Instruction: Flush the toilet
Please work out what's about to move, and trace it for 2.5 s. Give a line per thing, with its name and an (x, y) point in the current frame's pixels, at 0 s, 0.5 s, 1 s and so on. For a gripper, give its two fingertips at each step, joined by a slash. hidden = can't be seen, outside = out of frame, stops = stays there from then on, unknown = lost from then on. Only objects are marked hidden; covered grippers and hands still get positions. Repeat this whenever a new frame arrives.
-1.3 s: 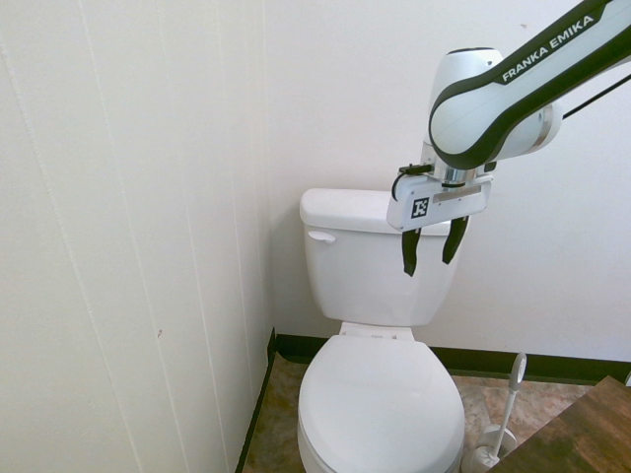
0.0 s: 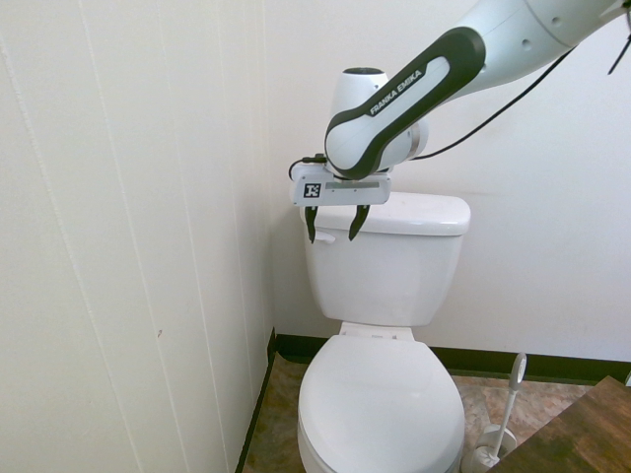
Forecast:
robot gripper: (313, 242)/(351, 240) (306, 236)/(338, 235) (309, 231)/(330, 231) (317, 233)/(324, 233) (320, 236)/(322, 236) (320, 240)/(322, 240)

